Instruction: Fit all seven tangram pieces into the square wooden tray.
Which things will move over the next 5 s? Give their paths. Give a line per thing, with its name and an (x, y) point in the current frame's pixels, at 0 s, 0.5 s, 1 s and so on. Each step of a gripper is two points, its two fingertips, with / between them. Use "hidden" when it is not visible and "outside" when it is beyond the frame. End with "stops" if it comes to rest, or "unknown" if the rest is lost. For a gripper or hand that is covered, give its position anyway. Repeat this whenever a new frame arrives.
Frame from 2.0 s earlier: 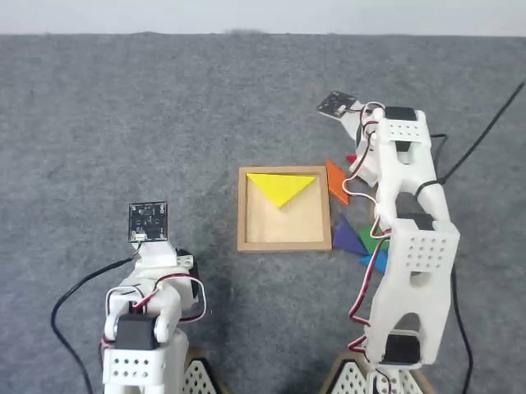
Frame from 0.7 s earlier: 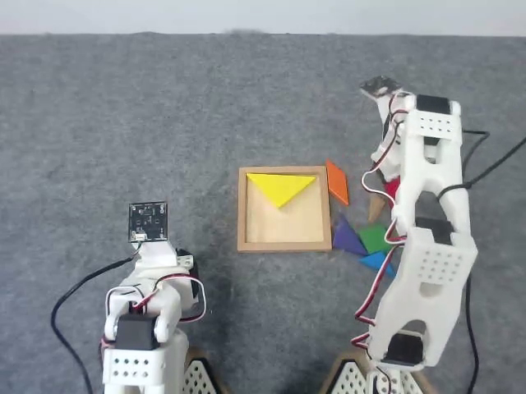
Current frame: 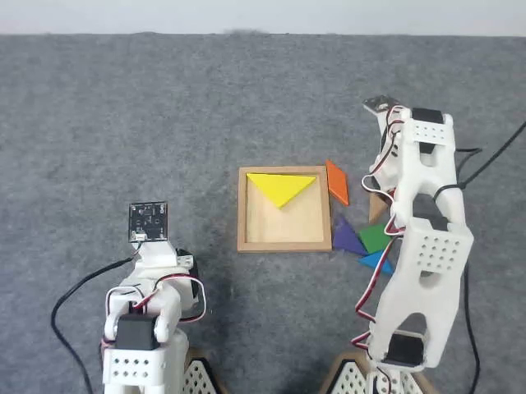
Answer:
red large triangle: (399, 189) (399, 189) (400, 190) (400, 190) (400, 190) (400, 190) (398, 193) (397, 195) (395, 197) (383, 199) (335, 206)
right gripper: (387, 189)/(414, 176) (392, 185)/(419, 173) (397, 181)/(424, 169) (402, 176)/(429, 165) (394, 198)/(422, 187) (400, 185)/(428, 173) (387, 190)/(416, 178) (385, 190)/(416, 187) (383, 193)/(413, 191) (372, 197)/(400, 196) (325, 207)/(352, 201)

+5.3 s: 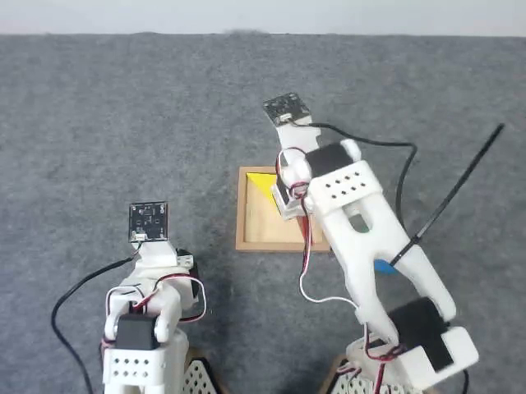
red large triangle: (307, 210) (265, 207) (253, 204) (254, 207) (254, 209) stops
right gripper: (297, 213)/(323, 204) (256, 210)/(283, 205) (244, 205)/(272, 203) (244, 208)/(273, 204) (245, 210)/(274, 205) (251, 207)/(280, 203) (260, 203)/(290, 199) (283, 192)/(313, 188) (340, 222)/(369, 215) (353, 232)/(382, 226) (348, 226)/(377, 220)

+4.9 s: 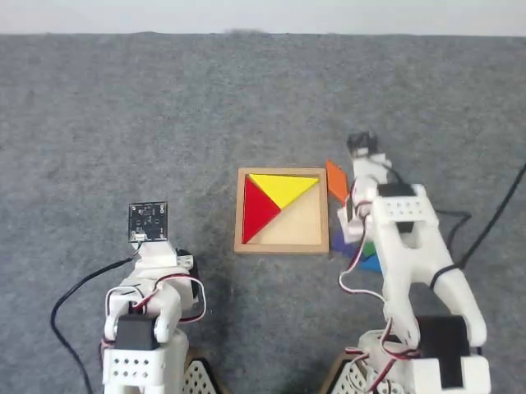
orange parallelogram: (337, 181) (337, 181) (339, 181) (347, 177) (353, 175) (349, 181) (294, 213) (281, 228) (275, 235) (274, 236) (271, 236)
right gripper: (353, 235)/(381, 229) (330, 190)/(359, 181) (328, 185)/(356, 180) (337, 181)/(360, 177) (344, 177)/(362, 175) (340, 183)/(358, 179) (288, 221)/(301, 208) (277, 236)/(286, 221) (272, 244)/(281, 224) (288, 239)/(300, 221) (288, 239)/(301, 224)

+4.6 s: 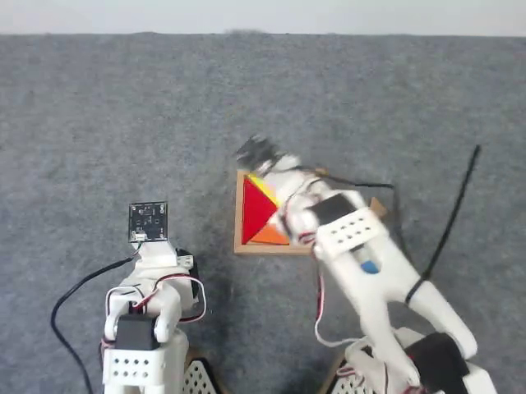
orange parallelogram: (274, 236) (270, 236) (269, 238) (269, 238) (266, 237) (262, 235) (262, 233) (261, 233) stops
right gripper: (292, 237)/(305, 221) (287, 240)/(300, 225) (284, 241)/(298, 226) (294, 247)/(307, 233) (292, 248)/(305, 233) (285, 244)/(297, 230) (298, 234)/(311, 220) (289, 241)/(302, 226) (283, 247)/(297, 232) (316, 245)/(333, 233) (344, 245)/(363, 234)

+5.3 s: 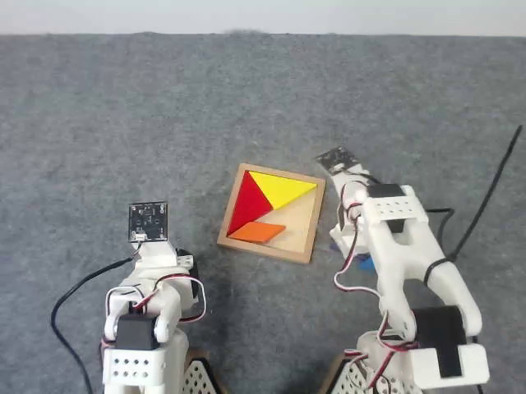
tan small triangle: hidden hidden hidden hidden hidden (373, 211) (373, 211) (365, 216) (362, 218) hidden hidden
right gripper: (346, 248)/(367, 236) (358, 244)/(379, 232) (362, 244)/(385, 233) (362, 236)/(385, 226) (362, 226)/(385, 218) (362, 210)/(387, 207) (364, 205)/(388, 203) (355, 208)/(380, 204) (350, 215)/(375, 211) (343, 207)/(367, 200) (338, 206)/(362, 197)

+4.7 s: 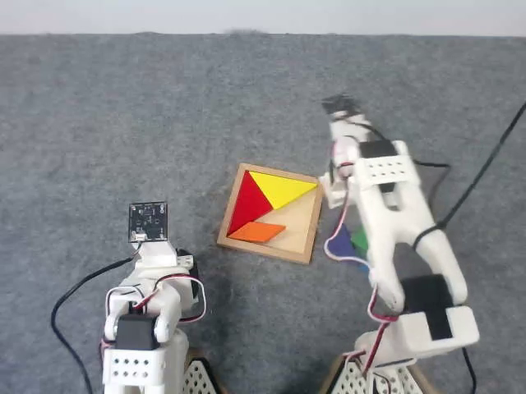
right gripper: (340, 204)/(364, 196) (337, 208)/(360, 197) (340, 205)/(363, 195) (348, 201)/(365, 187) (341, 207)/(351, 190) (311, 214)/(321, 199) (281, 222)/(290, 208) (255, 233)/(264, 220) (255, 234)/(263, 220) (260, 232)/(268, 218) (268, 228)/(276, 214)

